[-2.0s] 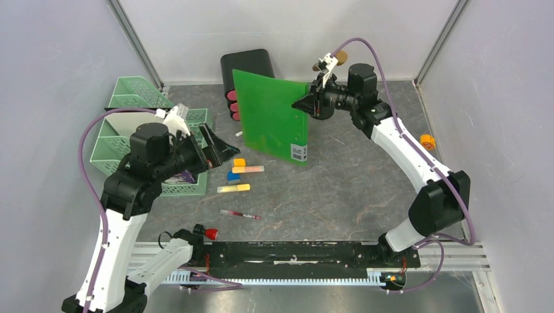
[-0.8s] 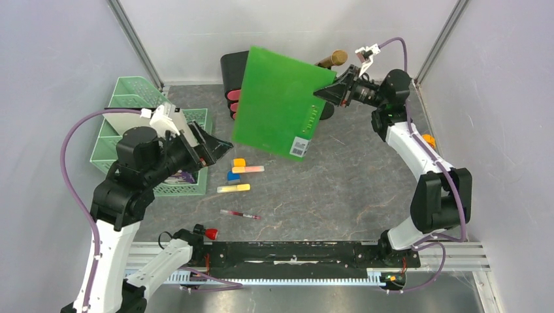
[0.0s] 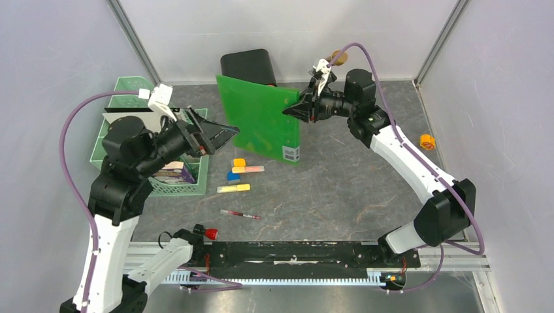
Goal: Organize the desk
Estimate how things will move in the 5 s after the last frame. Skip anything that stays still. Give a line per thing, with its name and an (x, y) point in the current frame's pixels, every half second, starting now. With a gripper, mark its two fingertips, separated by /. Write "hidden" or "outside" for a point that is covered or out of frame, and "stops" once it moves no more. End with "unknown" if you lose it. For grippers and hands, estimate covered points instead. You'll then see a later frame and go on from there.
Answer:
green plastic folder: (261, 118) (230, 137) (218, 137) (207, 119) (198, 97) (193, 89) (189, 93) (184, 107) (191, 121) (193, 125) (191, 128)
robot's left gripper: (222, 131)/(238, 128) (233, 120)/(241, 125) (238, 121)/(240, 131) (240, 126)/(240, 137) (239, 130)/(239, 142) (241, 132)/(241, 142) (242, 132)/(242, 141) (243, 134)/(243, 143) (244, 136)/(245, 143) (239, 136)/(246, 139) (230, 131)/(239, 134)
robot's right gripper: (283, 110)/(285, 106) (257, 122)/(258, 118) (244, 118)/(245, 114) (235, 98)/(235, 94) (229, 88)/(230, 84) (225, 80)/(227, 76) (214, 82)/(216, 79) (201, 88)/(202, 86) (203, 97)/(205, 96) (212, 111)/(213, 108) (218, 121)/(218, 121)

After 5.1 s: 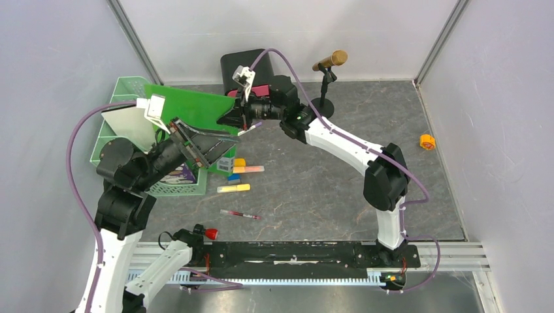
green plastic folder: (191, 129) (191, 127) (179, 108) (173, 102) (166, 102) (160, 112) (158, 118) (155, 125) (152, 129) (148, 126) (148, 126)
robot's left gripper: (230, 131)/(239, 135) (226, 131)/(236, 135) (229, 130)/(239, 134) (229, 131)/(239, 135) (229, 131)/(239, 136) (231, 132)/(240, 137) (232, 133)/(241, 138) (233, 134)/(242, 139) (232, 135)/(241, 140) (231, 136)/(240, 141) (220, 145)/(235, 141)
robot's right gripper: (218, 121)/(218, 121) (219, 120)/(219, 120) (208, 105)/(208, 105) (203, 101)/(203, 101) (195, 103)/(195, 103) (190, 109)/(190, 109) (190, 115)/(190, 115) (188, 123)/(188, 123) (192, 139)/(202, 118) (202, 127)/(209, 115) (202, 132)/(208, 121)

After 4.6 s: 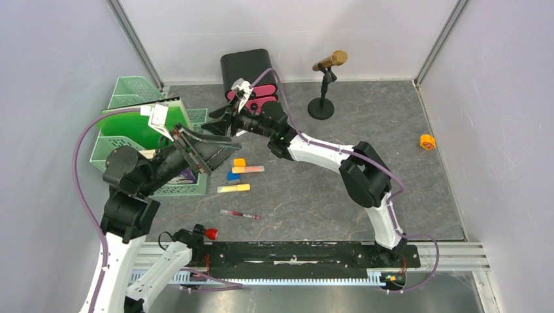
robot's left gripper: (231, 137)/(240, 141) (218, 148)/(234, 143) (216, 174)/(237, 165) (217, 185)/(238, 176) (223, 188)/(244, 178) (244, 173)/(267, 168) (255, 159)/(278, 154) (259, 150)/(281, 141) (258, 123)/(279, 116) (252, 103)/(274, 98) (247, 102)/(263, 98)
robot's right gripper: (202, 126)/(208, 115) (206, 135)/(212, 124) (273, 149)/(284, 142) (306, 180)/(323, 171) (316, 190)/(335, 182) (324, 191)/(344, 185) (328, 191)/(349, 186) (327, 195)/(347, 189) (327, 195)/(347, 188) stops

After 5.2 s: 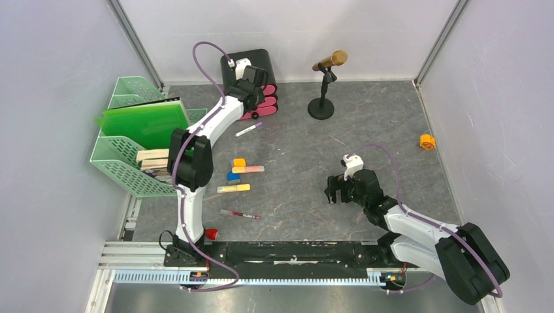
pink drawer with black knob: (251, 89) (251, 89) (251, 91) (252, 98) (252, 103) (252, 107) stops
robot's left gripper: (244, 101)/(257, 98) (248, 98)/(255, 96) (248, 100)/(255, 99) (249, 113)/(257, 112) (250, 127)/(258, 126) (246, 135)/(269, 132) (247, 134)/(270, 130) (254, 142)/(275, 137) (250, 161)/(267, 155) (240, 166)/(255, 160) (239, 159)/(255, 151)
robot's right gripper: (325, 191)/(345, 184) (325, 190)/(344, 182) (324, 190)/(344, 182) (324, 190)/(343, 182) (323, 190)/(342, 182) (323, 190)/(342, 182) (323, 190)/(342, 182) (322, 191)/(340, 183) (319, 196)/(336, 186) (317, 199)/(332, 188) (310, 202)/(325, 190)

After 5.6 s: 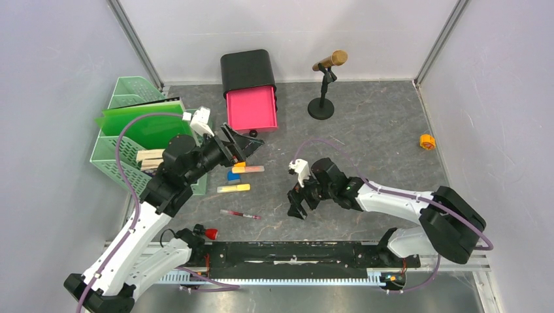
red pen: (241, 214) (241, 214) (241, 214) (241, 214) (241, 214) hidden hidden (270, 212) (280, 195) (285, 184) (277, 159)
robot's left gripper: (248, 145)/(263, 141) (254, 137)/(265, 135) (257, 130)/(265, 130) (252, 131)/(259, 133) (251, 134)/(258, 135) (242, 136)/(251, 134) (241, 142)/(250, 135) (239, 144)/(248, 134) (238, 156)/(249, 145) (221, 174)/(241, 165) (210, 172)/(234, 169)
robot's right gripper: (288, 214)/(298, 197) (265, 227)/(271, 205) (245, 225)/(251, 203) (239, 223)/(243, 204) (241, 215)/(242, 213) (241, 215)/(242, 213) (248, 214)/(248, 213) (269, 212)/(270, 211) (281, 196)/(282, 196) (287, 185)/(287, 184) (284, 166)/(285, 165)

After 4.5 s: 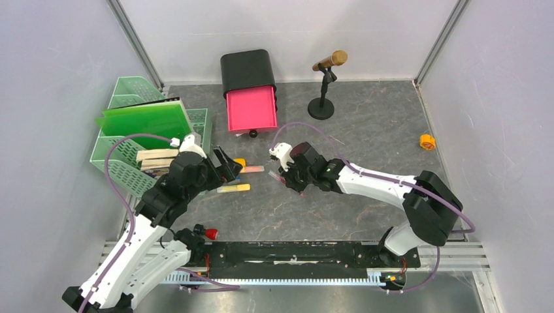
red pen: (286, 183) (276, 156) (263, 121) (260, 100) (260, 104) (261, 107) (263, 109) stops
robot's left gripper: (219, 174)/(240, 166) (210, 173)/(234, 171) stops
robot's right gripper: (287, 184)/(288, 183) (282, 163)/(283, 162) (265, 122)/(266, 121) (265, 98)/(266, 98) (260, 102)/(261, 101) (263, 107)/(264, 107) (258, 108)/(269, 103) (253, 103)/(270, 92) (265, 121)/(282, 109) (284, 162)/(299, 149) (292, 195)/(305, 180)

